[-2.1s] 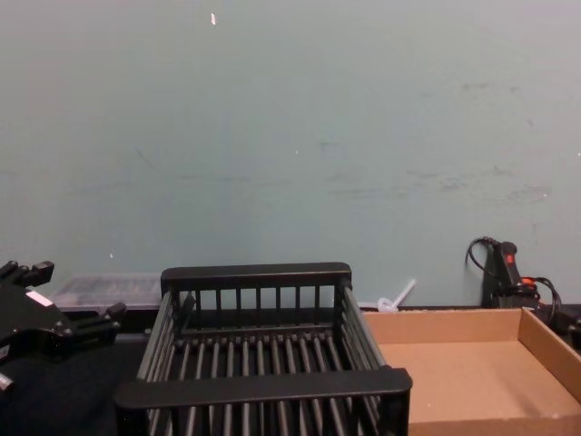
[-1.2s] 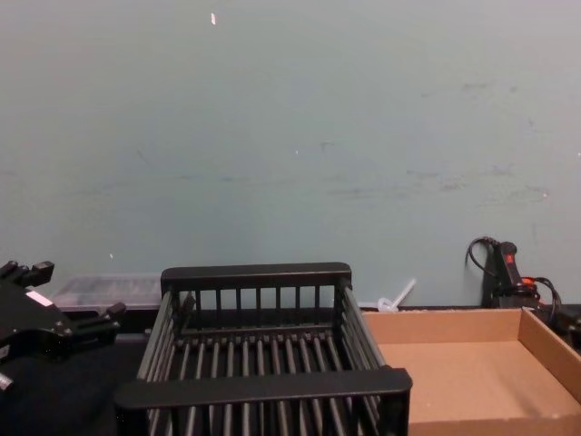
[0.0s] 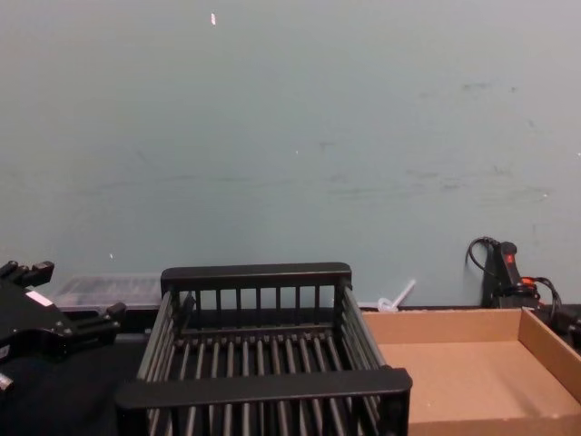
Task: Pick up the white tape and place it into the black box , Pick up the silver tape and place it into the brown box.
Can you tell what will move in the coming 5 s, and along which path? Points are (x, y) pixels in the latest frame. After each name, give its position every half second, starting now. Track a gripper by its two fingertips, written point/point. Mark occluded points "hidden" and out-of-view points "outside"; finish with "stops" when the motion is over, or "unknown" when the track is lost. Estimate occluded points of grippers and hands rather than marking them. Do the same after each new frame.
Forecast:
robot's right gripper: (563, 307)/outside (560, 311)/outside (545, 321)/outside (524, 359)/outside outside/(579, 395) outside outside outside outside outside outside

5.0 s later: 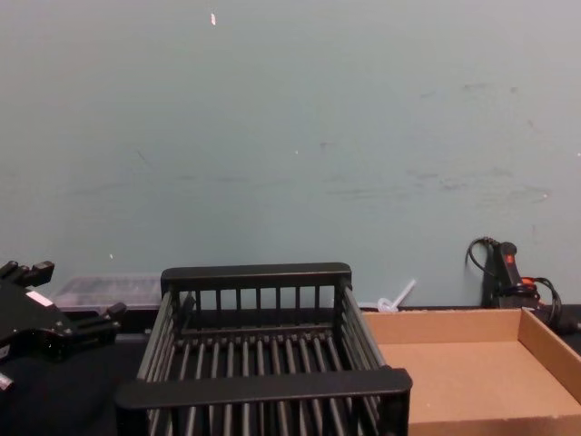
silver tape roll: hidden hidden (520, 416) (511, 329) (492, 290) (467, 304) (454, 319) (454, 332) (459, 357) (460, 362) (460, 362)
robot's right gripper: outside outside (526, 378)/(535, 371) (522, 290)/(532, 286) (501, 258)/(510, 255) (478, 276)/(487, 274) (463, 299)/(472, 297) (459, 297)/(474, 294) (444, 300)/(486, 291) (438, 301)/(493, 290) (439, 296)/(495, 284)

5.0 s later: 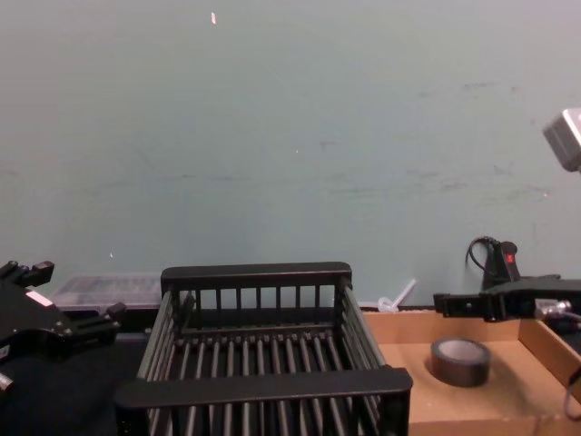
robot's right gripper: (439, 296)/(495, 284) (455, 302)/(510, 283) (483, 364)/(534, 331) outside/(500, 399) outside/(412, 421) outside/(338, 418) outside/(296, 433) outside outside outside outside

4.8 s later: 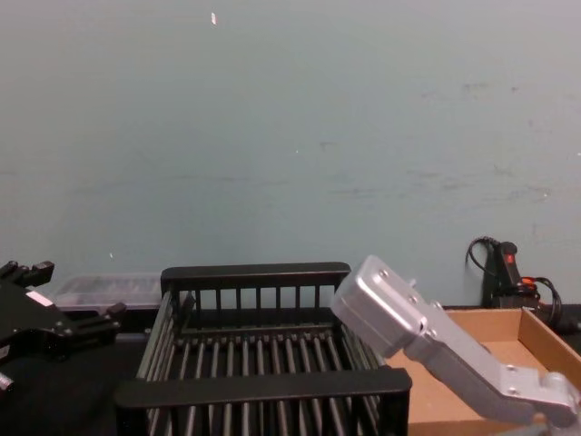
white tape roll: hidden hidden hidden hidden hidden hidden (300, 354) (307, 282) (307, 248) (287, 267) (276, 297)
robot's right gripper: outside outside outside outside outside outside (302, 331)/(307, 325) (323, 239)/(329, 235) (332, 214)/(338, 212) (313, 237)/(319, 235) (299, 270)/(305, 267)

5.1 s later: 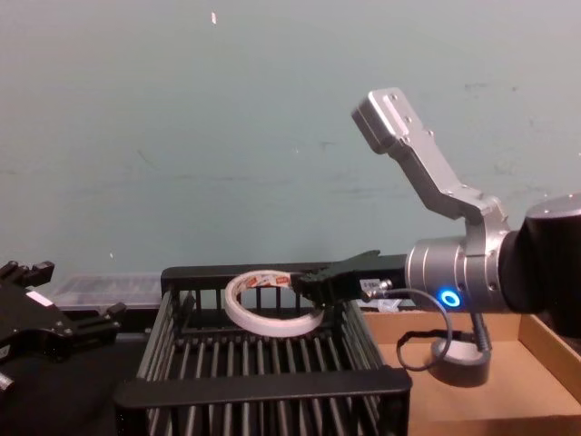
white tape roll: (274, 303) (275, 319) (277, 353) (279, 376) stops
robot's right gripper: (297, 274)/(304, 272) (298, 280)/(304, 277) (284, 284)/(311, 273) (272, 289)/(321, 268) (274, 286)/(325, 265) (315, 265)/(366, 244) (396, 242)/(449, 224) (453, 254)/(513, 234) (463, 300)/(524, 273) (467, 308)/(527, 280) (466, 307)/(527, 279)

